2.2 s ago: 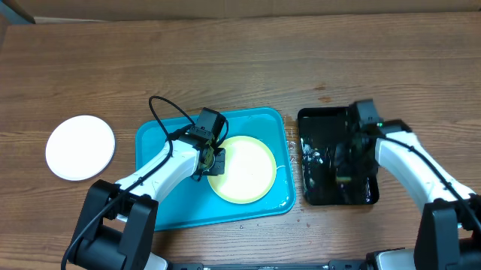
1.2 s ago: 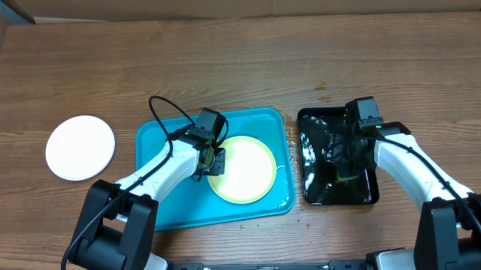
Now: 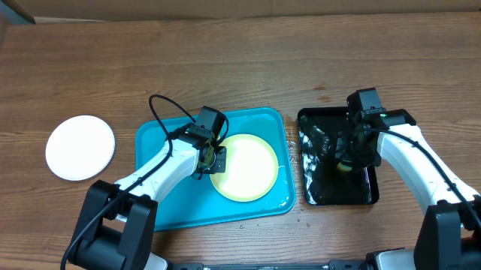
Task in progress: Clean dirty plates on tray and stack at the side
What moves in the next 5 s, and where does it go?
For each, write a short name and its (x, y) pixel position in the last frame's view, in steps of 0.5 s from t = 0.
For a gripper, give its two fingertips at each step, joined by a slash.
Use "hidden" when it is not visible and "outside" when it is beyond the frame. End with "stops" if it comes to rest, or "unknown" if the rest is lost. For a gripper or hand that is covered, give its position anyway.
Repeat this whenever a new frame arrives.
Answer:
yellow plate: (243, 168) (244, 167) (244, 167) (244, 167) (244, 167) (245, 166) (246, 166) (246, 166) (246, 166) (244, 167) (234, 159)
green and yellow sponge: (346, 157) (315, 144) (252, 158) (240, 175) (242, 172) (251, 164) (261, 155) (244, 150) (248, 144) (287, 135) (331, 140)
robot's left gripper: (211, 165)/(211, 165) (211, 164)/(212, 165) (211, 164)/(212, 164) (211, 164)/(212, 164) (211, 164)/(212, 164) (211, 164)/(212, 164) (213, 164)/(213, 164) (213, 164)/(213, 164) (213, 164)/(213, 164) (213, 164)/(213, 164) (197, 155)/(198, 155)
robot's right gripper: (347, 160)/(348, 160) (315, 151)/(315, 151) (248, 169)/(248, 169) (242, 175)/(254, 171) (236, 173)/(251, 170) (242, 179)/(249, 176) (266, 160)/(266, 160) (239, 148)/(239, 148) (238, 159)/(238, 159) (277, 134)/(277, 134) (347, 139)/(347, 139)

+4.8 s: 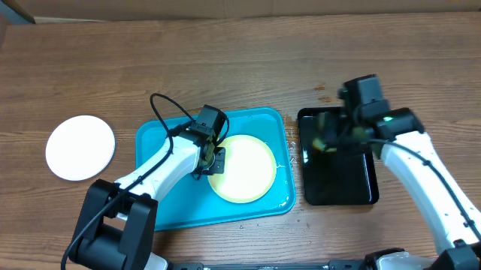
yellow plate: (242, 169) (222, 145) (231, 131) (226, 131) (183, 133) (86, 128) (65, 137) (77, 145) stops
green and yellow sponge: (325, 133) (341, 151) (345, 148) (347, 150) stops
robot's left gripper: (207, 167)/(207, 167) (191, 135)/(191, 135) (216, 125)/(216, 125) (214, 126)/(214, 126) (147, 138)/(148, 138) (61, 153)/(61, 153) (46, 167)/(46, 167) (61, 169)/(71, 136) (140, 139)/(158, 121) (160, 137)/(189, 122) (159, 137)/(189, 122)
robot's right gripper: (333, 135)/(333, 135) (345, 151)/(345, 151) (351, 150)/(353, 150) (340, 149)/(363, 153) (332, 150)/(367, 155) stops

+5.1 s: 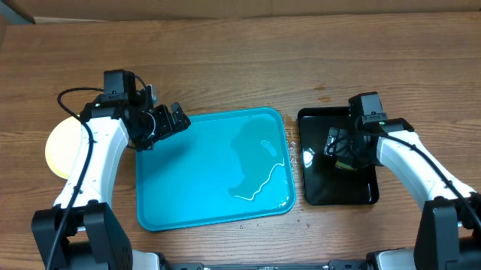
robot's left gripper: (159, 137)/(189, 122) (159, 137)/(189, 123) (159, 137)/(189, 123) (159, 137)/(189, 123) (159, 137)/(189, 123) (159, 137)/(189, 123) (159, 137)/(189, 123) (159, 137)/(189, 123) (159, 137)/(189, 123) (156, 131)/(187, 118) (129, 125)/(171, 121)
robot's right gripper: (332, 150)/(367, 155) (336, 137)/(373, 144) (359, 122)/(401, 129) (395, 137)/(443, 143) (406, 145)/(454, 141) (366, 144)/(402, 144) (352, 151)/(388, 153) stops

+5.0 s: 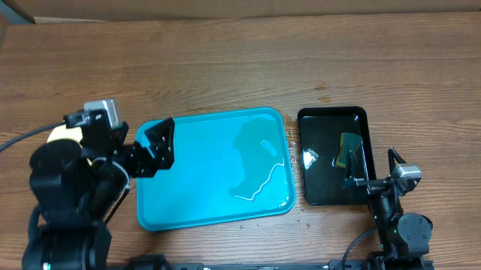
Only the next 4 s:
robot's left gripper: (129, 125)/(171, 121) (130, 158)/(173, 159) (132, 156)/(174, 160) (108, 146)/(153, 155) (128, 153)/(163, 149) (130, 163)/(165, 155) stops

